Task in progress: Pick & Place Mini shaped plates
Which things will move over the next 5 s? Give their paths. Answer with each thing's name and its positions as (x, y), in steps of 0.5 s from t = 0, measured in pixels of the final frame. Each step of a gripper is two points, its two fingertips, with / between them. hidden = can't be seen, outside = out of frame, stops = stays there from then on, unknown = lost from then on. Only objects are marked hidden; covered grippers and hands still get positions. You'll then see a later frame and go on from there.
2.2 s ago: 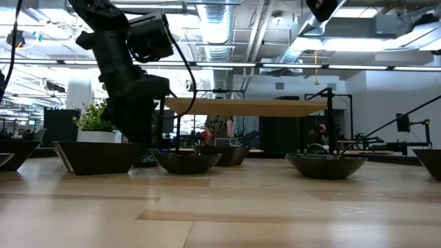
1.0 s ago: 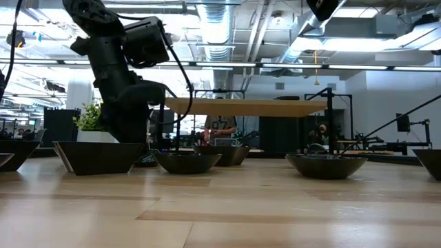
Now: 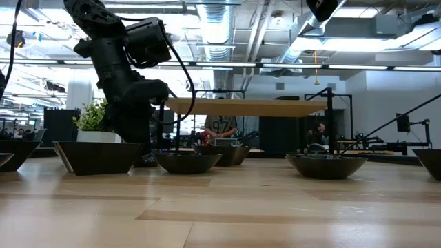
small shallow black dish: (145, 160) (143, 160) (143, 160) (143, 160) (143, 160) (146, 160) (150, 158) (161, 142) (174, 95) (181, 75) (187, 61)
robot's left gripper: (144, 155)/(147, 154) (148, 154)/(148, 154) (149, 153)/(151, 152) (148, 157)/(153, 154) (150, 158)/(155, 156) (153, 157)/(153, 157) (156, 155)/(156, 155) (167, 133)/(167, 133) (176, 92)/(176, 92) (185, 72)/(185, 72) (191, 59)/(191, 59)
robot's right gripper: outside outside outside outside outside outside outside outside outside (249, 1)/(249, 1) (223, 30)/(224, 30)

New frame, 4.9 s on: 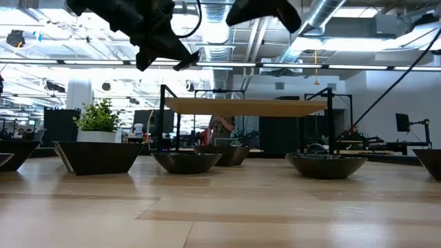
small shallow black dish: (187, 61) (187, 61) (184, 58) (183, 46) (182, 38) (182, 30) (184, 33) (185, 39) (182, 52) (177, 61) (174, 64)
robot's left gripper: (190, 59)/(191, 59) (190, 59)/(190, 59) (189, 55)/(189, 55) (188, 45)/(188, 45) (187, 32)/(187, 32) (187, 33)/(187, 32) (187, 33)/(187, 33) (188, 36)/(188, 36) (184, 51)/(184, 51) (180, 59)/(180, 59) (178, 62)/(178, 62)
robot's right gripper: (226, 25)/(226, 25) (205, 28)/(216, 39) (197, 34)/(212, 50) (191, 28)/(205, 46) (182, 12)/(193, 30) (183, 14)/(192, 29) (185, 18)/(193, 30) (190, 26)/(198, 38) (193, 33)/(201, 43) (191, 48)/(199, 56) (184, 48)/(193, 55)

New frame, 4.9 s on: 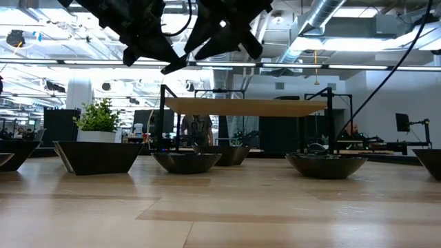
small shallow black dish: (174, 64) (174, 65) (175, 63) (178, 65) (181, 64) (180, 59) (189, 68) (234, 62) (272, 55) (285, 74) (291, 94)
robot's left gripper: (178, 62)/(179, 61) (178, 62)/(178, 62) (179, 60)/(179, 59) (180, 59)/(180, 59) (181, 57)/(181, 57) (181, 56)/(183, 51) (176, 65)/(178, 57) (175, 62)/(178, 54) (179, 57)/(181, 49) (185, 48)/(188, 39) (185, 48)/(189, 39)
robot's right gripper: (185, 51)/(194, 58) (181, 45)/(190, 52) (181, 51)/(190, 58) (184, 54)/(188, 57) (187, 55)/(187, 56) (185, 52)/(185, 52) (192, 62)/(192, 62) (230, 59)/(230, 59) (267, 51)/(267, 51) (281, 82)/(281, 82) (281, 92)/(281, 92)

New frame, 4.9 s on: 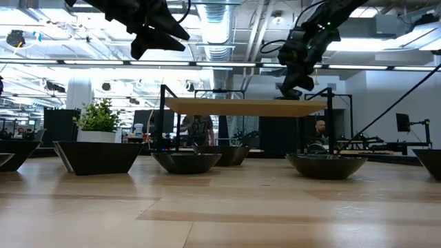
robot's left gripper: (185, 48)/(189, 39) (185, 48)/(189, 39) (185, 48)/(189, 39) (185, 49)/(189, 40) (182, 51)/(185, 42) (174, 52)/(176, 42) (159, 36)/(157, 23) outside outside outside outside
robot's right gripper: (281, 92)/(281, 92) (279, 91)/(279, 91) (279, 91)/(279, 92) (272, 86)/(273, 87) (258, 66)/(258, 66) (259, 23)/(259, 23) (282, 24)/(282, 24) (316, 8)/(317, 9) (405, 9)/(405, 11) outside (411, 56)/(411, 56)

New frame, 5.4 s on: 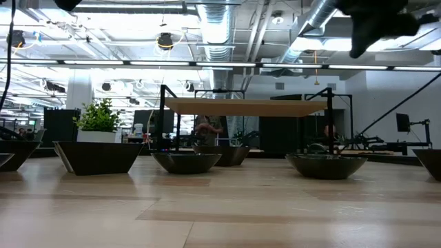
small black oval bowl: (314, 162) (314, 162) (314, 162) (314, 162) (310, 162) (305, 162) (303, 162) (303, 162) (303, 162) (302, 162) (299, 161)
robot's left gripper: outside outside (133, 8)/outside (133, 9)/outside (128, 15)/outside (127, 14)/outside (125, 12)/outside (125, 10)/outside (126, 8)/outside stops
robot's right gripper: (353, 56)/(353, 56) (332, 108)/(332, 108) (323, 129)/(327, 132) (320, 149)/(326, 153) (322, 154)/(328, 158) (322, 154)/(324, 156) (319, 152)/(326, 157) (309, 148)/(319, 155) (314, 161)/(325, 168) (307, 164)/(316, 170) (311, 159)/(316, 162)

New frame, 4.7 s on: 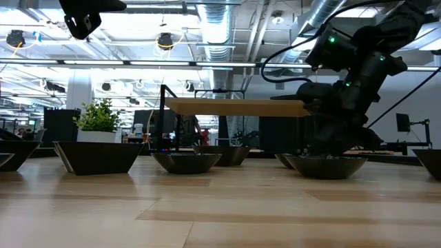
small black oval bowl: (301, 162) (298, 161) (290, 156) (262, 114) (229, 52) (239, 48) (248, 63) (249, 77) (250, 83) (250, 89) (252, 90)
robot's left gripper: (125, 6)/outside (125, 6)/outside (125, 6)/outside (125, 7)/outside (128, 9)/outside (130, 11)/outside (137, 17)/(138, 2) (144, 27)/(147, 14) (149, 34)/(152, 22) (150, 32)/(154, 19) (150, 31)/(154, 17)
robot's right gripper: (309, 161)/(316, 166) (313, 160)/(315, 162) (311, 159)/(311, 160) (275, 123)/(275, 123) (244, 58)/(244, 58) (252, 51)/(252, 51) (261, 64)/(261, 64) (261, 78)/(261, 78) (254, 82)/(254, 82) (257, 88)/(257, 88) (258, 88)/(258, 88)

